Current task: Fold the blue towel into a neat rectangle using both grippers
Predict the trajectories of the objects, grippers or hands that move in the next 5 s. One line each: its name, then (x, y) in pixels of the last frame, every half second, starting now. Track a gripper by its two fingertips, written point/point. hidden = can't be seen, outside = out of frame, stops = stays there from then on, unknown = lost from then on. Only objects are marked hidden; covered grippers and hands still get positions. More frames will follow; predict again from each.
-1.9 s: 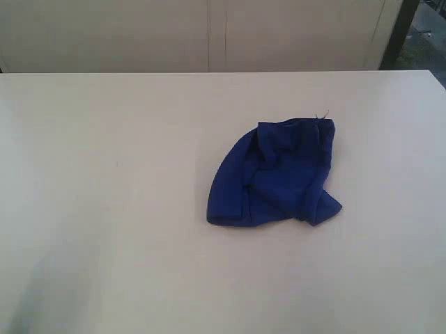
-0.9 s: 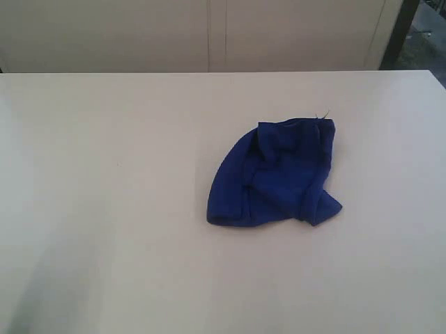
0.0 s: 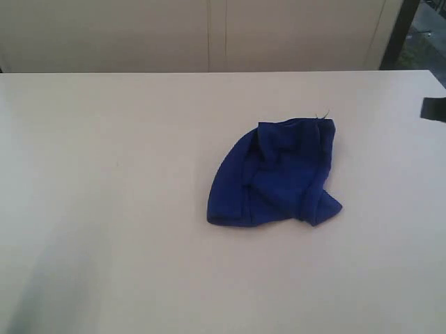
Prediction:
robot's right gripper: outside (363, 152)/(363, 152) (316, 151)/(329, 150) (306, 155)/(320, 155) (313, 148)/(314, 148) (319, 140)/(320, 140) (332, 167)/(333, 167) (335, 173)/(336, 172) (335, 171)/(336, 171) stops

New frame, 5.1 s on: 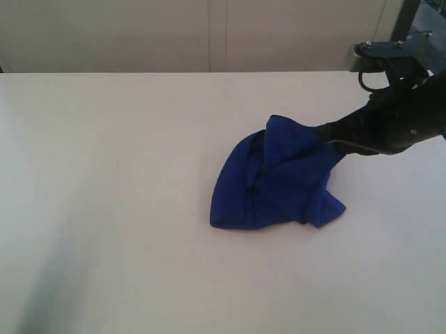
robot's left gripper: outside outside outside outside (91, 148)/(94, 149) (236, 156)/(239, 157) (272, 174)/(283, 180) (262, 179)/(281, 205) (268, 189)/(274, 222) (272, 186)/(275, 214) (276, 181)/(280, 201)
robot's right gripper: (336, 168)/(337, 168) (335, 169)/(336, 169) (331, 183)/(332, 183) (329, 181)/(330, 181) (329, 181)/(330, 181) (328, 182)/(329, 182) (326, 181)/(327, 181) stops

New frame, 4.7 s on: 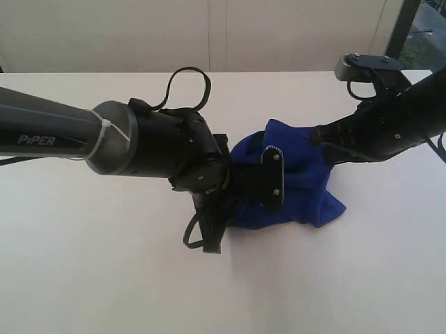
blue towel: (278, 178) (278, 178) (278, 178) (278, 178) (278, 178) (278, 178) (277, 172) (263, 179) (236, 193) (223, 199) (223, 231)
robot's left gripper: (272, 184)/(275, 204) (276, 179)/(280, 203) (286, 182)/(290, 219) (284, 192)/(287, 223) (286, 191)/(287, 210) (287, 198)/(287, 201) (274, 143)/(275, 146) (173, 49)/(175, 51) outside outside outside
robot's right gripper: (325, 179)/(325, 179) (325, 179)/(325, 179) (325, 179)/(325, 179) (324, 179)/(325, 179) (324, 179)/(325, 179) (324, 179)/(325, 179) (333, 162)/(334, 162) (377, 122)/(378, 122) outside outside outside

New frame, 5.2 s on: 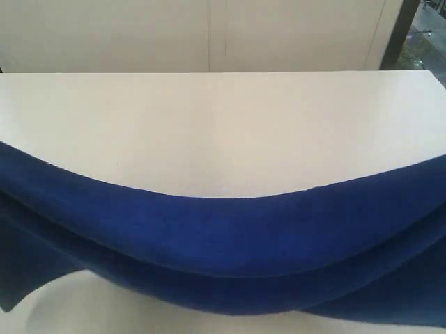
blue towel: (223, 244) (223, 224) (222, 208) (222, 197) (222, 194) stops
robot's left gripper: outside (45, 103)/(48, 103) (87, 110)/(90, 110) (88, 116)/(90, 116) (84, 114)/(86, 115) (69, 112)/(94, 116) (72, 112)/(97, 116) (100, 123)/(102, 123) (100, 133)/(102, 133) (96, 124)/(99, 124) (98, 132)/(100, 132)
robot's right gripper: outside (428, 153)/(429, 152) (388, 144)/(389, 143) (389, 144)/(390, 144) (381, 148)/(382, 148) (374, 152)/(393, 146) (386, 139)/(410, 136) (369, 145)/(369, 145) (373, 155)/(373, 155) (373, 136)/(373, 136) (378, 152)/(379, 152)

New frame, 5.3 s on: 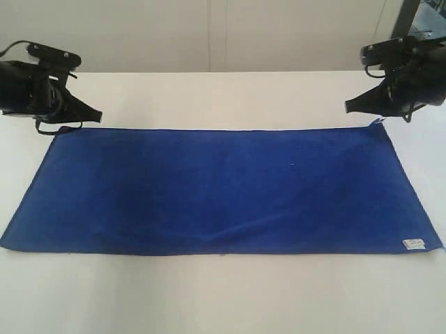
robot's left gripper: (93, 108)/(95, 108) (58, 125)/(61, 125) (17, 202)/(20, 202) (26, 196)/(29, 196) (22, 214)/(25, 214) (25, 229)/(28, 229) (20, 240)/(23, 240) (18, 236)/(21, 236) outside outside outside
robot's right gripper: (386, 128)/(386, 128) (411, 142)/(411, 142) (391, 206)/(391, 206) (401, 216)/(401, 216) (400, 237)/(400, 237) (412, 257)/(412, 257) (418, 264)/(419, 264) (418, 238)/(418, 238) (407, 206)/(407, 206) (444, 195)/(444, 195) outside

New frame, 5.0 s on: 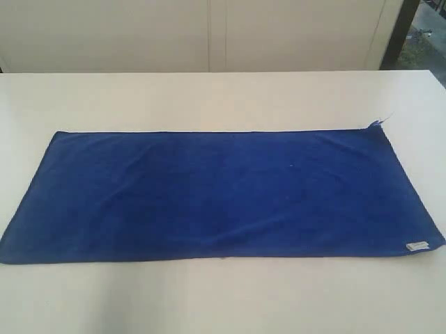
blue towel: (220, 196) (220, 196) (220, 196) (220, 196) (220, 196) (220, 196) (220, 196) (221, 196) (268, 194) (284, 192) (287, 191)
robot's right gripper: outside outside outside outside (417, 184)/(418, 184) (398, 186)/(419, 188) (388, 199)/(413, 200) (394, 202)/(398, 202) (433, 205)/(434, 205) outside (388, 125)/(389, 125)

